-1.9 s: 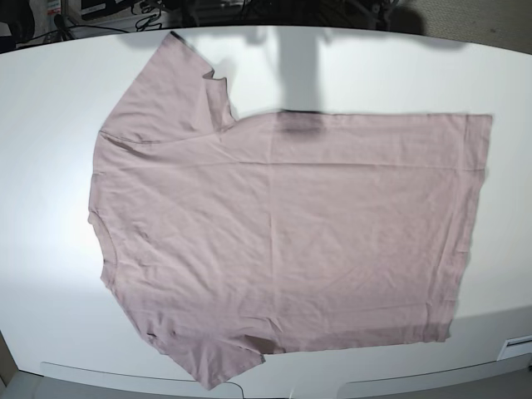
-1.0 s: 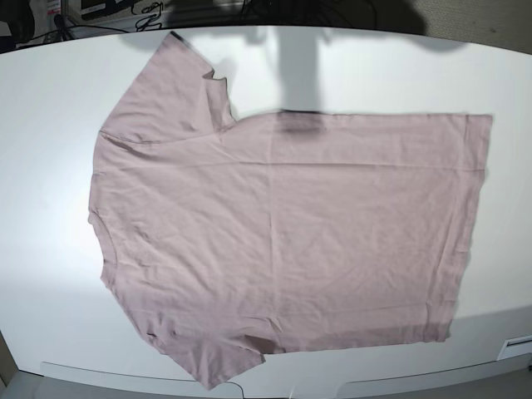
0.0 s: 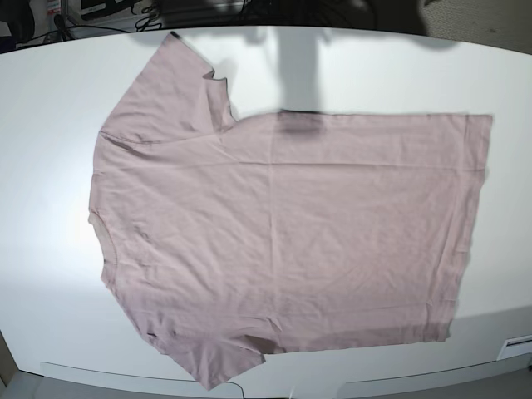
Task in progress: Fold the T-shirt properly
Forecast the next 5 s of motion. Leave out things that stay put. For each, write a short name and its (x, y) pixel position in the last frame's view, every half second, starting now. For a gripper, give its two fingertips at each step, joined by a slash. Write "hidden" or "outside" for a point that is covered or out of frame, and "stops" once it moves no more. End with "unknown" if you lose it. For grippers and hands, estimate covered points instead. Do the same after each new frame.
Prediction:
robot's left gripper: (424, 9)/outside (457, 106)/(446, 91) (483, 117)/(478, 101) (474, 127)/(470, 112) (475, 118)/(475, 117) (473, 106)/(473, 105) stops
robot's right gripper: outside (143, 23)/(134, 31) (145, 31)/(135, 38) (151, 40)/(141, 48) (152, 42)/(142, 50) (139, 49)/(121, 80) (123, 49)/(112, 78) (145, 55)/(137, 82) (159, 63)/(150, 90) (142, 67)/(135, 94) (122, 67)/(118, 94)

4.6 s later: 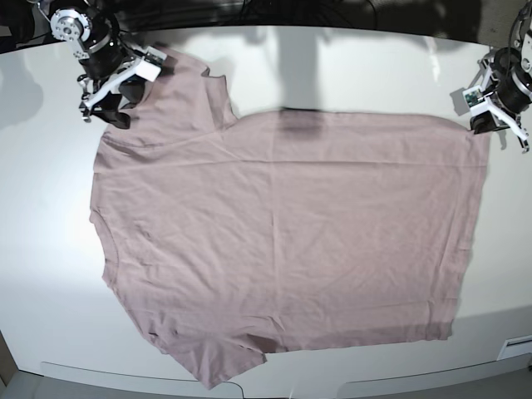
pink T-shirt: (272, 220) (272, 219) (273, 219) (273, 220) (272, 221) (284, 197) (283, 193) stops
robot's left gripper: (469, 107)/(469, 106) (469, 107)/(469, 106) (469, 107)/(469, 106) (469, 107)/(469, 106) (463, 107)/(462, 106) (471, 80)/(470, 79) (479, 81)/(478, 80) stops
robot's right gripper: (133, 68)/(127, 95) (127, 65)/(123, 92) (156, 66)/(152, 92) (166, 77)/(163, 92) (161, 84)/(161, 85) (139, 40)/(138, 41) (122, 35)/(111, 56) (140, 40)/(138, 63) (131, 39)/(133, 60) (152, 43)/(153, 49) (139, 46)/(140, 47)

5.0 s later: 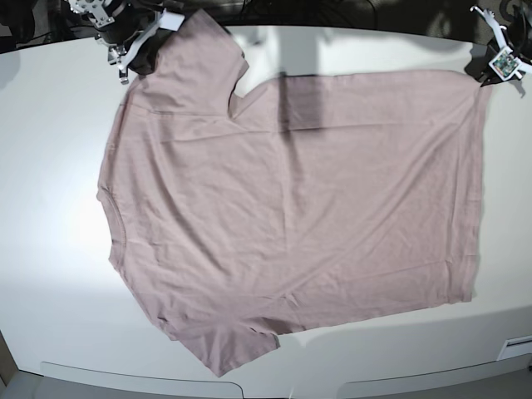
pink T-shirt: (283, 193) (269, 177) (268, 186) (269, 211) (271, 223) (272, 229) stops
robot's left gripper: (479, 81)/(478, 80) (479, 80)/(478, 79) (494, 109)/(493, 108) (497, 160)/(496, 160) (488, 185)/(488, 184) (493, 201)/(492, 200) (481, 199)/(480, 199) (494, 198)/(478, 185) (497, 211)/(491, 209) (454, 203)/(453, 203) (446, 175)/(446, 175)
robot's right gripper: (139, 46)/(140, 47) (111, 39)/(111, 40) (98, 87)/(98, 87) (124, 145)/(123, 145) (115, 179)/(114, 179) (118, 194)/(118, 194) (127, 210)/(126, 211) (131, 206)/(113, 215) (116, 234)/(108, 236) (153, 222)/(153, 222) (152, 181)/(151, 181)

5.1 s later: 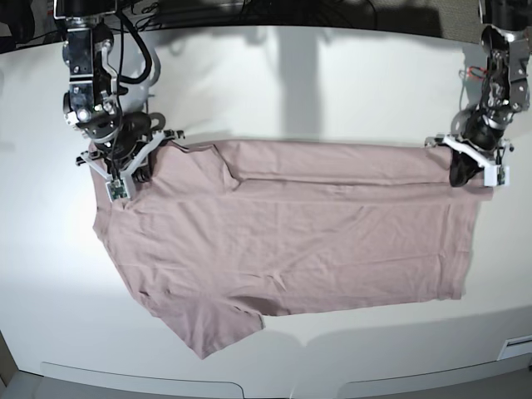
pink T-shirt: (271, 229) (266, 197) (264, 165) (268, 140) stops
robot's left gripper: (446, 167)/(446, 167) (441, 114)/(441, 114) (452, 84)/(452, 84) (460, 60)/(460, 60) (464, 105)/(464, 105) (503, 171)/(489, 166) (492, 198)/(481, 199) (490, 201)/(481, 204) (473, 201)/(465, 205) (463, 202)/(462, 202) (458, 205)/(457, 205)
robot's right gripper: (151, 174)/(150, 174) (141, 129)/(140, 129) (137, 82)/(137, 82) (138, 58)/(138, 58) (134, 79)/(134, 79) (139, 120)/(124, 126) (144, 129)/(124, 138) (143, 131)/(123, 140) (142, 142)/(122, 150) (143, 150)/(123, 159) (146, 214)/(128, 222)

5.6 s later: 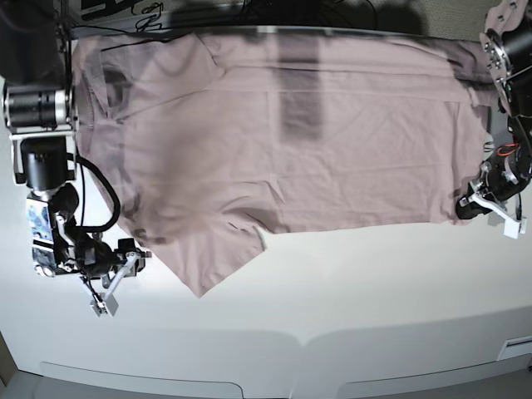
robot's left gripper: (457, 206)/(457, 207) (459, 208)/(459, 208) (460, 206)/(459, 206) (460, 206)/(459, 206) (460, 206)/(459, 206) (460, 206)/(459, 206) (460, 206)/(459, 206) (460, 206)/(459, 206) (460, 204)/(460, 205) (457, 200)/(457, 200) (446, 202)/(445, 202)
robot's right gripper: (148, 265)/(133, 268) (175, 269)/(160, 272) (174, 258)/(158, 263) (169, 275)/(153, 279) (169, 262)/(153, 266) (172, 243)/(157, 248) (171, 242)/(170, 242) (173, 257)/(172, 258) (155, 264)/(138, 267) (147, 254)/(130, 255) (155, 231)/(139, 232)

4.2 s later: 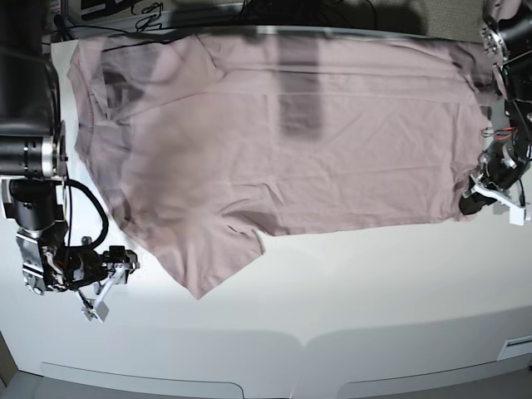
pink T-shirt: (269, 139) (268, 139) (268, 139) (268, 139) (269, 152) (271, 173) (271, 166) (276, 146) (276, 134) (276, 125) (277, 116)
robot's left gripper: (461, 200)/(460, 200) (448, 202)/(447, 202) (445, 202)/(445, 202) (445, 202)/(445, 202) (449, 208)/(448, 208) (461, 246)/(461, 246) (470, 224)/(470, 224) (478, 193)/(478, 193) (480, 154)/(479, 154) (480, 142)/(479, 142) (485, 137)/(484, 137)
robot's right gripper: (140, 266)/(124, 267) (146, 237)/(130, 239) (170, 229)/(154, 231) (189, 223)/(175, 225) (176, 247)/(175, 247) (158, 277)/(157, 278) (152, 257)/(151, 257) (105, 217)/(104, 217) (115, 159)/(115, 159) (124, 132)/(123, 132) (99, 138)/(98, 138)

